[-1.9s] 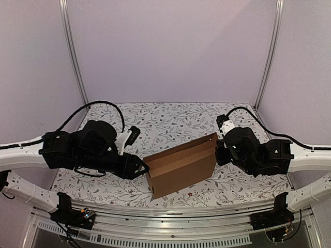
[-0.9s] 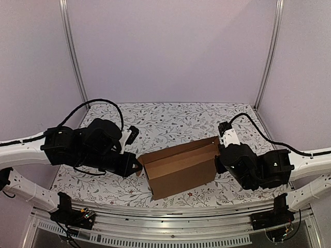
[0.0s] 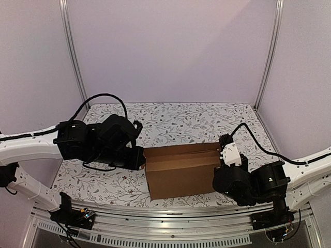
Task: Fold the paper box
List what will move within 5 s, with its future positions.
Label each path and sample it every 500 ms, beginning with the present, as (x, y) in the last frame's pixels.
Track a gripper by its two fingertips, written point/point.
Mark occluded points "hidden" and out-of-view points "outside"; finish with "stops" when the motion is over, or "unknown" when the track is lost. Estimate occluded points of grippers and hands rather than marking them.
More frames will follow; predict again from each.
brown cardboard box: (183, 171) (183, 172) (182, 173) (182, 174) (182, 174) (182, 175) (183, 176) (182, 176) (181, 177) (179, 177) (177, 178)
robot's left gripper: (144, 162)/(146, 162) (144, 160)/(145, 160) (142, 162)/(144, 162) (142, 163)/(144, 163) (143, 163)/(144, 163) (144, 168)/(144, 168) (146, 171)/(146, 171) (146, 171)/(147, 171) (144, 171)/(144, 171) (140, 173)/(140, 173) (137, 174)/(137, 175)
robot's right gripper: (219, 154)/(219, 154) (219, 158)/(219, 157) (218, 159)/(219, 159) (218, 160)/(219, 160) (218, 161)/(219, 160) (219, 162)/(219, 162) (220, 162)/(220, 162) (220, 162)/(221, 162) (220, 162)/(220, 162) (218, 163)/(218, 163) (217, 165)/(217, 165)

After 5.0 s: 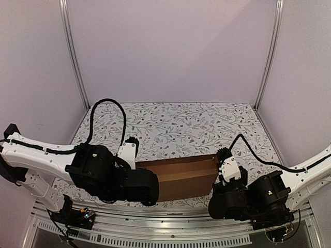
brown cardboard box: (176, 178) (176, 179) (175, 179) (177, 182) (178, 183) (179, 183) (180, 186) (179, 189) (179, 193) stops
robot's left gripper: (137, 174)/(137, 175) (135, 175)/(135, 175) (134, 175)/(134, 175) (134, 174)/(135, 175) (136, 174)/(136, 174) (136, 174)/(137, 174) (138, 174)/(138, 174) (133, 174)/(141, 175) (122, 184)/(139, 191) (127, 184)/(142, 190) (132, 174)/(146, 181)
robot's right gripper: (217, 165)/(217, 165) (216, 165)/(216, 165) (216, 166)/(216, 165) (213, 165)/(227, 160) (214, 158)/(232, 148) (200, 141)/(204, 139) (176, 158)/(176, 157) (175, 166)/(175, 165) (177, 169)/(177, 169) (178, 169)/(178, 169) (178, 166)/(178, 166)

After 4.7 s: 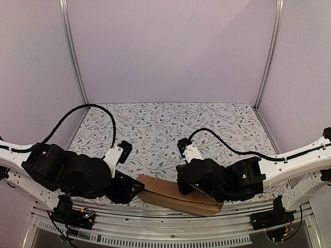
brown cardboard box: (179, 195) (179, 194) (181, 193) (184, 191) (188, 191) (192, 191) (192, 191) (191, 190) (191, 190) (192, 190) (194, 190)
robot's left gripper: (129, 179)/(144, 187) (136, 172)/(148, 178) (139, 174)/(144, 175) (144, 172)/(149, 173) (149, 171)/(154, 171) (152, 171)/(157, 171) (153, 171)/(157, 171) (154, 171)/(158, 171) (154, 170)/(158, 170) stops
robot's right gripper: (177, 168)/(178, 168) (179, 164)/(179, 164) (180, 162)/(180, 162) (184, 158)/(184, 158) (217, 149)/(225, 146) (237, 172)/(237, 172) (224, 183)/(224, 183) (215, 182)/(216, 182) (212, 179)/(212, 179) (205, 176)/(205, 176) (201, 196)/(201, 195)

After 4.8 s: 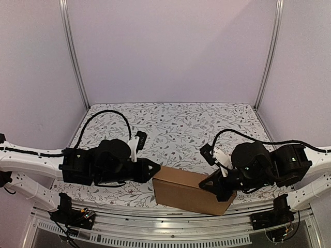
brown cardboard box: (194, 190) (194, 190) (194, 185) (193, 181) stops
robot's left gripper: (156, 170)/(159, 170) (156, 170)/(160, 170) (158, 170)/(161, 170) (155, 170)/(159, 170) (145, 165)/(152, 167) (165, 168)/(165, 168) (167, 185)/(167, 185) (165, 184)/(165, 184) (163, 174)/(163, 174) (166, 161)/(166, 161) (166, 172)/(166, 173)
robot's right gripper: (200, 186)/(200, 185) (212, 202)/(212, 201) (221, 190)/(221, 190) (224, 180)/(224, 180) (221, 179)/(221, 179) (221, 177)/(222, 177) (205, 156)/(205, 156) (180, 159)/(181, 159) (180, 167)/(181, 167) stops

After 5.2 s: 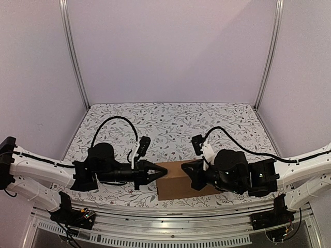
brown cardboard box: (193, 179) (196, 178) (198, 178) (197, 177) (196, 176) (195, 176) (195, 176) (193, 175) (187, 174) (179, 166) (170, 160)
robot's left gripper: (166, 171)/(166, 172) (165, 171)/(165, 171) (166, 170)/(166, 171) (166, 170)/(166, 170) (163, 164)/(167, 169) (148, 141)/(163, 153) (135, 142)/(151, 141) (153, 148)/(166, 145) (161, 152)/(173, 149) (153, 156)/(165, 154) (150, 152)/(162, 150)
robot's right gripper: (182, 167)/(183, 167) (208, 157)/(208, 157) (232, 155)/(233, 155) (234, 161)/(234, 161) (229, 158)/(231, 157) (218, 142)/(240, 132) (233, 151)/(255, 140) (236, 190)/(256, 182) (210, 197)/(231, 197) (200, 174)/(220, 181) (183, 153)/(201, 163)

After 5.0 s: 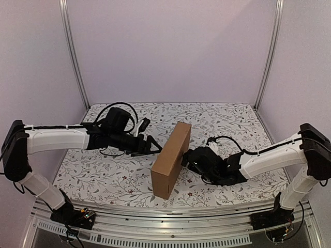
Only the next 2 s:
brown cardboard box: (172, 160) (158, 161) (157, 168) stops
robot's left gripper: (150, 153)/(162, 151) (154, 149)/(166, 147) (156, 152)/(168, 150) (141, 129)/(159, 130) (96, 111)/(118, 113)
robot's right gripper: (184, 154)/(203, 164) (175, 156)/(194, 164) (194, 157)/(214, 160) (209, 132)/(233, 129) (233, 116)/(258, 112)

